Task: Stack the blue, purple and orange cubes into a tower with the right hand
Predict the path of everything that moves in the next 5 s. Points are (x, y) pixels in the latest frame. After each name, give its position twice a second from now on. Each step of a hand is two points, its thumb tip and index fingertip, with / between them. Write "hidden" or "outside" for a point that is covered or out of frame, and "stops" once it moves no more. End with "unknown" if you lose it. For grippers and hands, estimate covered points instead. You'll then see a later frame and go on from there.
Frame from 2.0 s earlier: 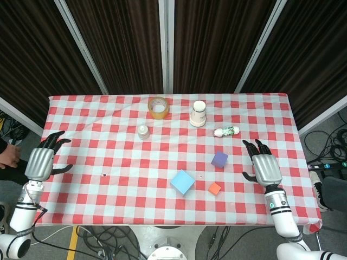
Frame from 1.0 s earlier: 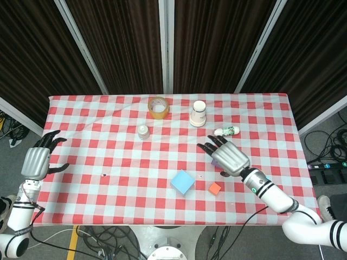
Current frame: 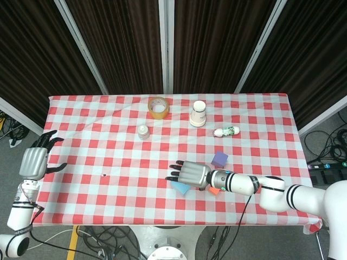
light blue cube: (183, 183) (183, 183) (183, 183) (183, 180) (187, 167) (194, 152) stops
right robot hand: (198, 189)/(165, 178) (195, 190)/(163, 178) (191, 190)/(159, 177) (190, 187)/(158, 172) (194, 175)/(166, 155) (198, 161)/(177, 135) (198, 161)/(182, 133) (197, 163)/(182, 133) (196, 162)/(181, 132) (195, 159)/(180, 127) (219, 165)/(215, 130)

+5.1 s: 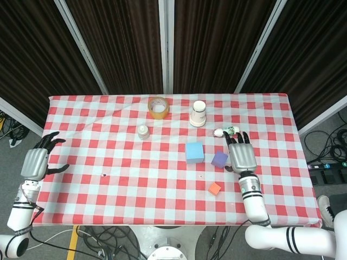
purple cube: (220, 159) (220, 159) (220, 159) (220, 159) (220, 159) (223, 153) (218, 146) (207, 148) (200, 149) (200, 149) (197, 149)
right robot hand: (225, 167)/(224, 132) (222, 172)/(223, 138) (218, 171)/(220, 138) (216, 169)/(219, 137) (216, 165)/(218, 137) (219, 159)/(220, 131) (216, 153)/(207, 125) (207, 154)/(191, 130) (200, 155)/(184, 132) (199, 155)/(184, 131) (196, 156)/(182, 132)

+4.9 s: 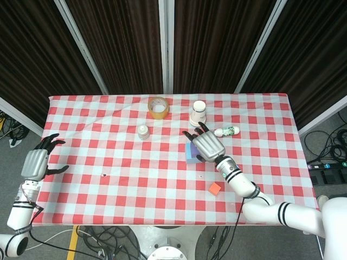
small orange cube: (215, 188) (215, 188) (215, 188) (215, 188) (215, 188) (215, 188) (215, 188) (215, 188) (214, 188) (202, 178) (192, 151)
right robot hand: (197, 156)/(183, 132) (195, 156)/(180, 132) (194, 157)/(178, 131) (198, 165)/(179, 140) (210, 185)/(189, 167) (216, 194)/(194, 179) (218, 194)/(195, 180) (217, 194)/(194, 182) (216, 194)/(194, 181) (204, 184)/(182, 168) (194, 158)/(174, 137)

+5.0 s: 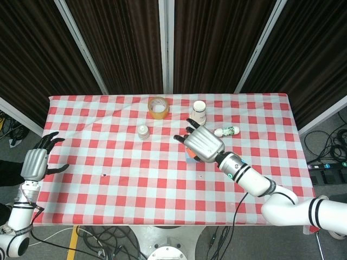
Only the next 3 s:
small orange cube: (192, 151) (192, 142) hidden hidden hidden (196, 146) (196, 146)
right robot hand: (194, 158)/(174, 137) (191, 148)/(174, 125) (194, 149)/(182, 125) stops

